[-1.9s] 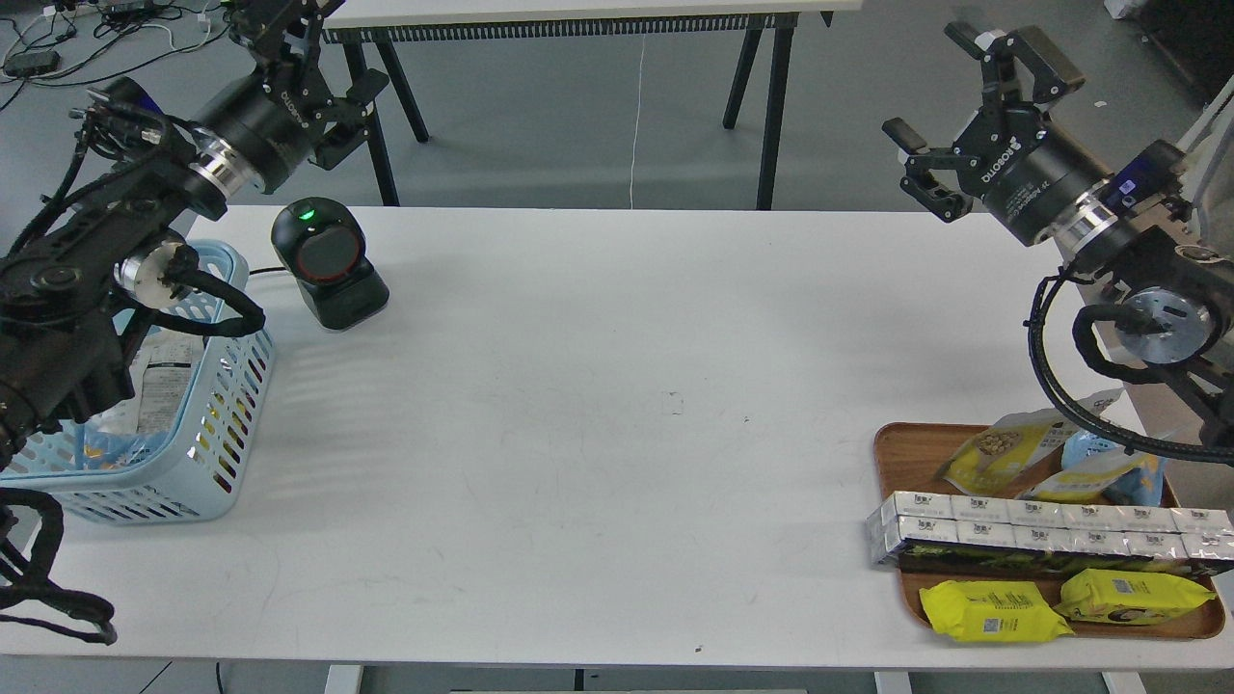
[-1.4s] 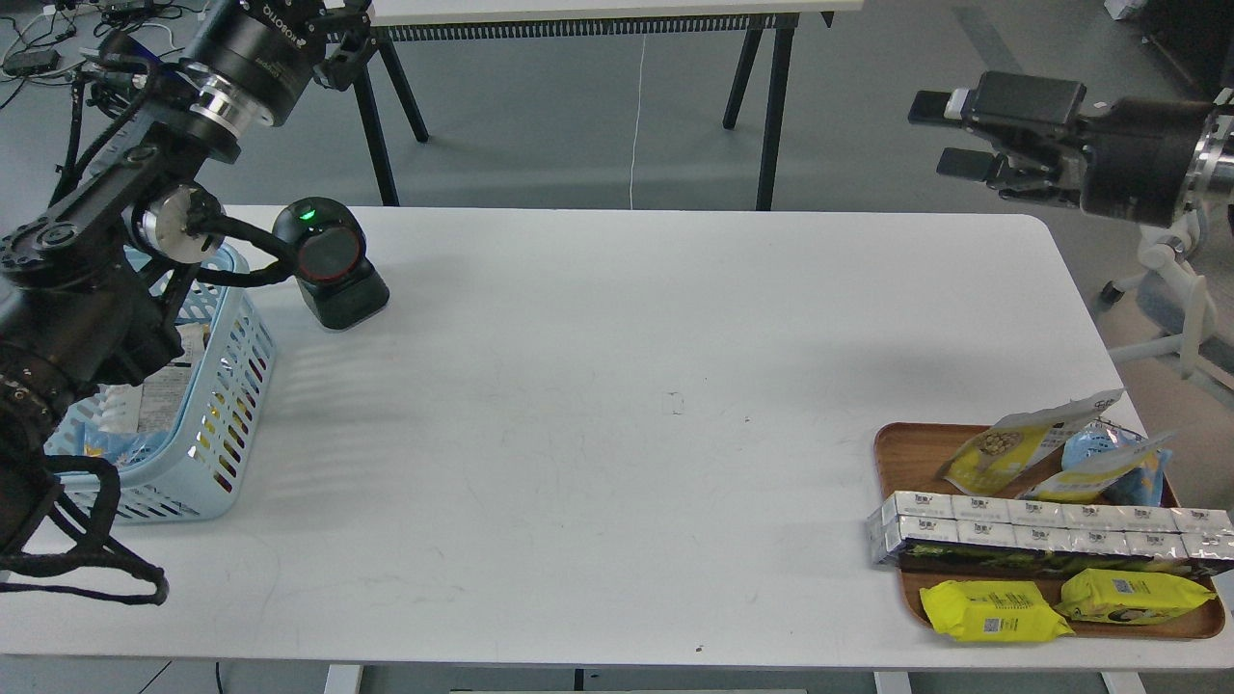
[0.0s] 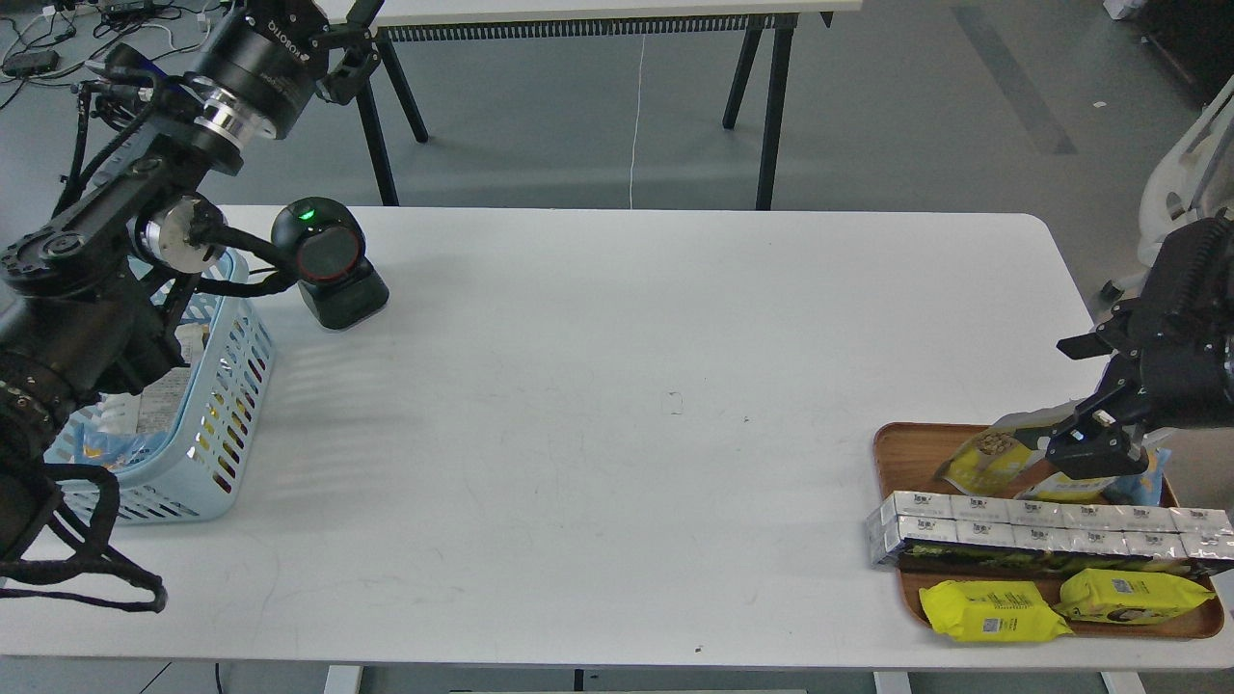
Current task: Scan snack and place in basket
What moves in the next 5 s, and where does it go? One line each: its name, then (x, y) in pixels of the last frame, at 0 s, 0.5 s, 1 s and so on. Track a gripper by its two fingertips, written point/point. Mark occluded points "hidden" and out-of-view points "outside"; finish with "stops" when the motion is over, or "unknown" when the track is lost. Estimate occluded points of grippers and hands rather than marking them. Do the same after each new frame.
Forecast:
yellow and white snack pouch: (1008, 445) (1003, 445) (996, 445) (989, 445) (898, 356) (715, 347) (596, 396) (563, 415) stops
robot's left gripper: outside/(388, 7) outside/(382, 14) outside/(378, 25) outside/(381, 27) outside/(380, 27) outside/(379, 25) outside/(368, 30) outside/(367, 30) outside/(364, 27) outside outside
robot's right gripper: (1026, 438)/(1066, 356) (1003, 442)/(1041, 371) (992, 437)/(996, 429) (991, 431)/(991, 431) (960, 340)/(960, 340) (711, 299)/(711, 299) (590, 381)/(590, 381) (566, 422)/(566, 387) (555, 414)/(562, 327) (601, 127)/(662, 101) outside/(924, 41)

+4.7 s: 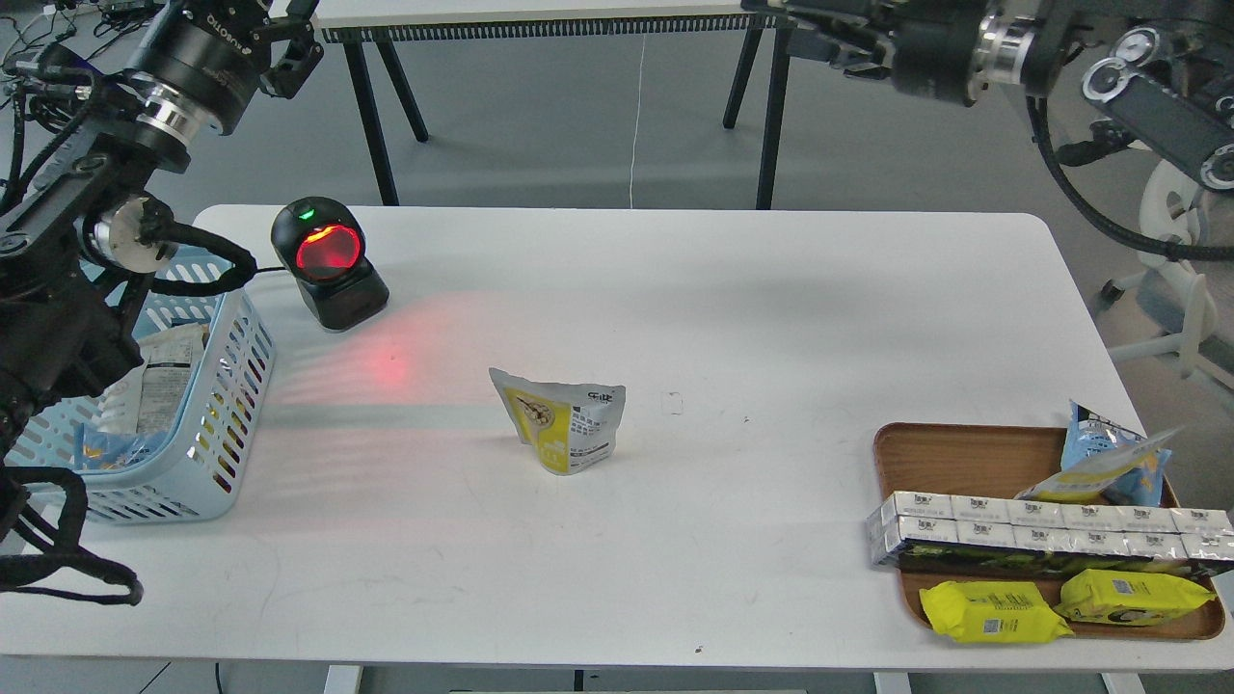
yellow and white snack pouch: (561, 418) (561, 418) (561, 418) (561, 418) (562, 419) (564, 420) (567, 420) (561, 420) (504, 284) (429, 257) (346, 207)
robot's left gripper: outside outside outside (626, 263)/(577, 210) (538, 426)/(512, 355) (573, 415)/(549, 346) (567, 422)/(558, 397) (547, 407)/(547, 407) (486, 275)/(486, 275) (385, 231)/(385, 231) (335, 211)/(335, 211)
robot's right gripper: outside/(802, 44) outside/(976, 49) outside/(1039, 27) outside/(1031, 55) outside/(1042, 46) outside/(1038, 52) outside/(1055, 56) outside/(1059, 60) outside/(1065, 57) outside/(1070, 50) outside/(1083, 44)

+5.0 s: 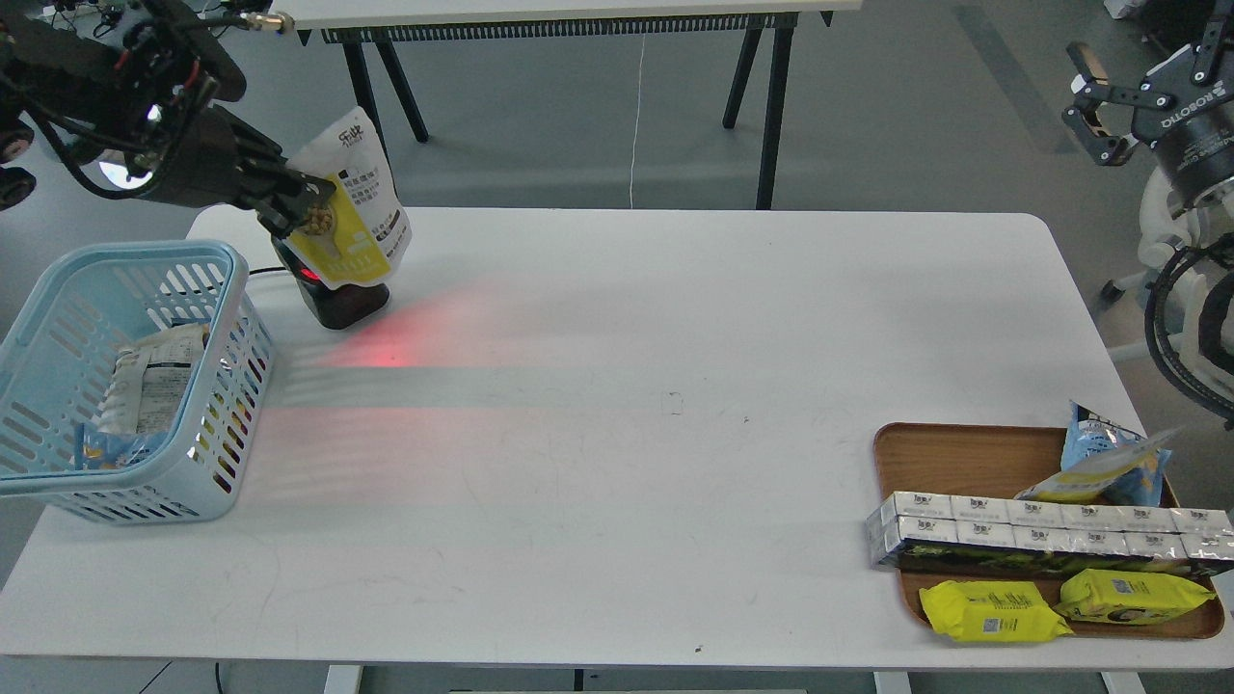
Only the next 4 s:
yellow and white snack pouch: (343, 204) (159, 189) (76, 278) (111, 348) (120, 361) (131, 366) stops
robot's left gripper: (332, 206)/(332, 206) (82, 111)/(82, 111) (46, 278)/(46, 278) (83, 340)/(79, 336) (135, 301)/(80, 260) (314, 74)/(258, 80) outside outside/(329, 67) outside/(329, 64)
robot's right gripper: outside/(1083, 44) outside/(1080, 45) outside/(1084, 46) outside/(1086, 46) outside/(1100, 46) outside/(1100, 45) outside/(1090, 44) outside/(1023, 62) outside/(979, 77)

